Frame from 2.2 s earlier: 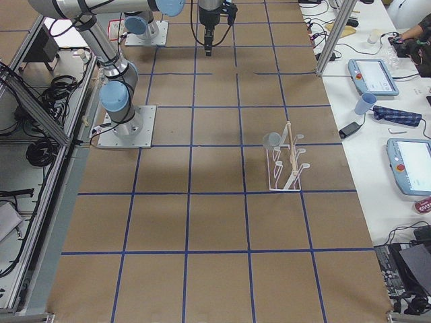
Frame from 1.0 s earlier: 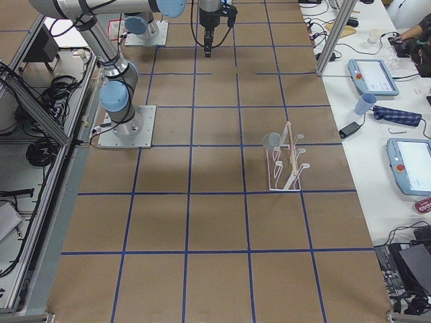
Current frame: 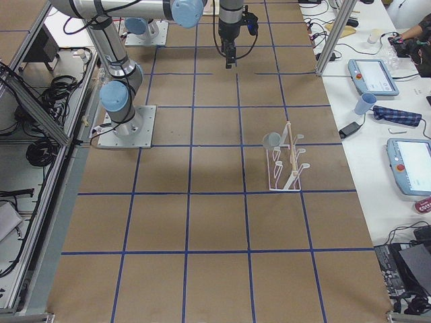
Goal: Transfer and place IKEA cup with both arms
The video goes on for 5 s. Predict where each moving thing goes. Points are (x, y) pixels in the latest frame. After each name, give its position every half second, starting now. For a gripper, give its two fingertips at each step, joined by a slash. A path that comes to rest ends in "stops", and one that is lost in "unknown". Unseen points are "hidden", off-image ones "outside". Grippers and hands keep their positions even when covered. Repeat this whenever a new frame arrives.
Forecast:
robot's right gripper: (224, 53)/(228, 68) (236, 75)/(245, 91) (247, 97)/(260, 112) (255, 114)/(270, 128) (260, 126)/(275, 139) (262, 130)/(278, 142) (263, 133)/(279, 145) stops

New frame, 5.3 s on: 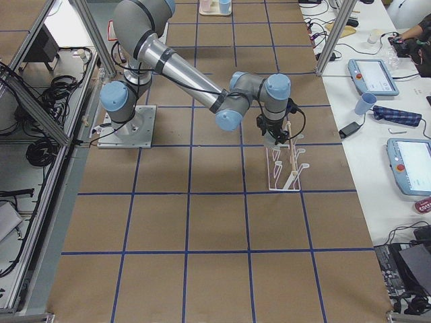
pale grey cup: (272, 139) (272, 132) (272, 124) hidden hidden hidden (248, 8) (246, 7) (244, 5) stops
robot's left gripper: outside outside outside outside outside outside outside outside (241, 0)/outside (244, 5)/outside (243, 5)/outside
robot's right gripper: (265, 135)/(277, 144) (266, 133)/(278, 141) (264, 122)/(276, 132) (248, 92)/(260, 103) (243, 50)/(254, 63) (242, 14)/(250, 29) (243, 8)/(247, 23) (242, 8)/(246, 23) (240, 5)/(243, 20) (237, 1)/(239, 16) (236, 1)/(239, 15)

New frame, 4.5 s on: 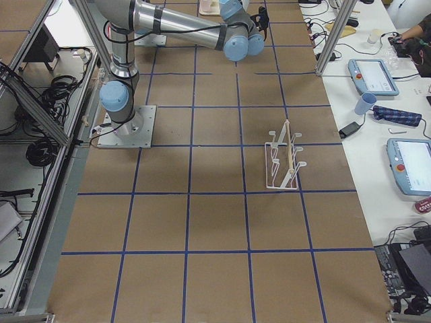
robot's left gripper: (244, 5)/outside (243, 5)/outside (244, 2)/outside outside outside outside (244, 0)/outside outside outside outside outside
robot's right gripper: (237, 1)/(240, 16) (236, 1)/(239, 15) (236, 0)/(239, 15) (236, 0)/(239, 15) outside/(240, 18) (240, 3)/(241, 24) (240, 6)/(239, 27) (233, 1)/(231, 24) (232, 16)/(227, 38) (228, 35)/(222, 52) (228, 45)/(224, 58)

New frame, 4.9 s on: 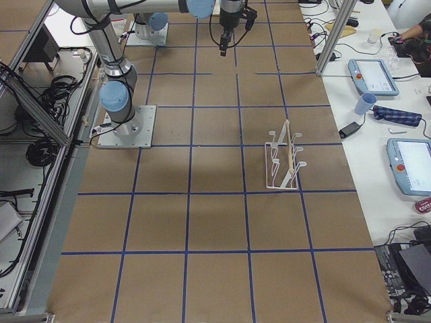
robot's right gripper: (228, 42)/(223, 56) (227, 53)/(222, 65) (226, 51)/(222, 64) (220, 48)/(215, 61) stops

